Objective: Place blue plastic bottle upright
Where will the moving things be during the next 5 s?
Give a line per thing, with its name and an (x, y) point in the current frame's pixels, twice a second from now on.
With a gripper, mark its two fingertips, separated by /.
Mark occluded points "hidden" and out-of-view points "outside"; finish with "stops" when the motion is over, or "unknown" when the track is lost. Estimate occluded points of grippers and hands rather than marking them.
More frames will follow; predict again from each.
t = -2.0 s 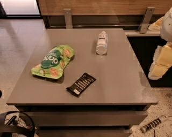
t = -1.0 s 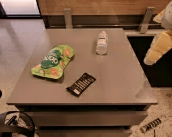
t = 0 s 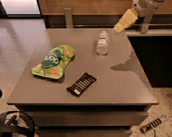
robot gripper with yellow fingers: (114, 32)/(140, 15) (105, 28)/(134, 20) (103, 29)/(131, 24) (100, 30)/(128, 27) (92, 33)/(122, 28) (90, 34)/(121, 29) (89, 35)/(121, 31) (90, 37)/(120, 33) (89, 38)/(119, 34) (87, 39)/(118, 35) (85, 40)/(116, 36)

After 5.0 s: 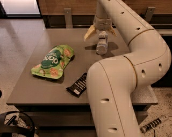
clear plastic bottle with white cap: (102, 43) (102, 43) (102, 43) (102, 43) (102, 43) (101, 43) (101, 43) (103, 40) (107, 37) (115, 33) (124, 31)
robot gripper with yellow fingers: (85, 40)/(116, 36) (85, 42)/(116, 38) (85, 43)/(117, 40) (88, 45)/(115, 43) (92, 47)/(111, 45) (94, 46)/(108, 44) (94, 46)/(108, 44) (96, 44)/(109, 41) (100, 39)/(114, 37) (108, 35)/(122, 33) (116, 32)/(131, 30)

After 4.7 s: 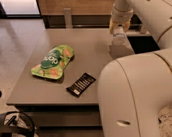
clear plastic bottle with white cap: (119, 32) (127, 31) (130, 25) (130, 18) (126, 17) (119, 20) (115, 22) (113, 22) (112, 23) (110, 23) (108, 25)
robot gripper with yellow fingers: (111, 34)/(126, 32) (118, 31)/(133, 30) (121, 27)/(134, 23) (122, 21)/(131, 15) (118, 21)/(125, 14) (111, 25)/(117, 17) (108, 28)/(113, 19) (106, 29)/(111, 21) (105, 29)/(110, 21) (103, 29)/(108, 21) (101, 32)/(105, 23)

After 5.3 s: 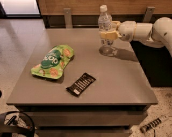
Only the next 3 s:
clear plastic bottle with white cap: (106, 27) (102, 31) (99, 33) (97, 33) (99, 34) stops
robot gripper with yellow fingers: (100, 35)/(104, 26) (96, 39)/(101, 29) (93, 40)/(97, 30) (91, 40)/(95, 31) (92, 40)/(97, 32) stops

